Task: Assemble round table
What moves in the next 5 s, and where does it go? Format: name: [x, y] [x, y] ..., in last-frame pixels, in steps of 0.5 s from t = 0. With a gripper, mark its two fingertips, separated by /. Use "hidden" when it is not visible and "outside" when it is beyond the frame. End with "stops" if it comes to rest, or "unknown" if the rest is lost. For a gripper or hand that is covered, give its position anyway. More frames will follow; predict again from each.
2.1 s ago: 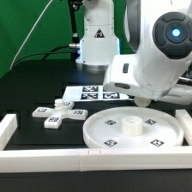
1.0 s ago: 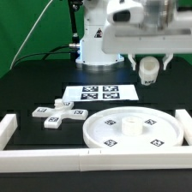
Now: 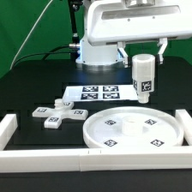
white cylindrical table leg: [143, 77] [139, 83] [134, 88] [129, 95] [132, 97] [133, 101] stops
gripper: [131, 66]/[153, 64] [127, 70]/[148, 70] [126, 72]/[147, 72] [116, 83]/[138, 83] [123, 84]/[144, 84] [121, 91]/[142, 91] [123, 94]/[144, 94] [118, 95]/[151, 95] [122, 99]/[155, 96] [119, 96]/[152, 92] [124, 95]/[146, 94]

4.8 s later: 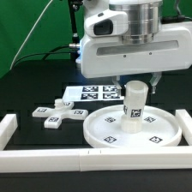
white cylindrical table leg: [136, 102] [132, 102] [130, 102] [132, 101] [133, 101] [133, 101] [133, 102] [132, 103] [130, 103] stops
gripper: [123, 95]/[147, 93] [122, 95]/[143, 96] [124, 92]/[138, 97] [131, 91]/[136, 96] [120, 89]/[144, 96] [117, 92]/[151, 94] [125, 92]/[148, 93] [141, 96]/[147, 97] [149, 98]/[149, 98] [138, 80]/[150, 80] [115, 80]/[149, 77]

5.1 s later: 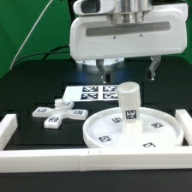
white cylindrical table leg: [130, 103] [130, 103] [129, 102] [130, 102] [132, 102] stops
gripper: [111, 82]/[146, 79] [111, 99]/[145, 98] [118, 99]/[139, 99] [123, 99]/[141, 102] [133, 97]/[139, 102] [130, 95]/[143, 102] [116, 97]/[145, 100] [118, 98]/[152, 99] [123, 97]/[144, 99] [123, 97]/[134, 102] [133, 95]/[134, 101]

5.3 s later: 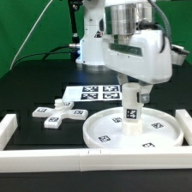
gripper: [126, 94]/[141, 101] [119, 96]/[148, 100] [116, 97]/[146, 98] [122, 97]/[142, 100] [128, 95]/[139, 101] [136, 95]/[137, 101] [130, 94]/[147, 101] [123, 95]/[151, 100] [113, 100]/[146, 101] [118, 100]/[139, 102] [124, 100]/[139, 104]

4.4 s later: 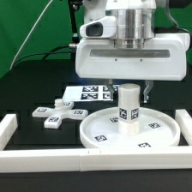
white cylindrical table leg: [129, 104] [131, 104] [133, 105] [133, 105] [133, 105] [133, 105] [130, 104] [133, 105] stops
gripper: [117, 100]/[140, 101] [123, 100]/[140, 104] [130, 100]/[134, 105] [129, 96]/[140, 106] [122, 95]/[149, 101] [111, 98]/[144, 100] [118, 98]/[137, 101] [124, 97]/[136, 102] [131, 96]/[131, 102] [126, 95]/[137, 104] [120, 95]/[146, 102]

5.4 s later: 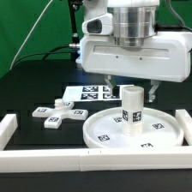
gripper: [116, 96]/[148, 100] [123, 96]/[141, 100] [128, 95]/[135, 102] [133, 95]/[131, 102] [126, 94]/[145, 103] [121, 96]/[151, 101] [116, 100]/[149, 102] [119, 100]/[140, 102] [121, 100]/[139, 104] [127, 99]/[136, 105] [131, 99]/[132, 105]

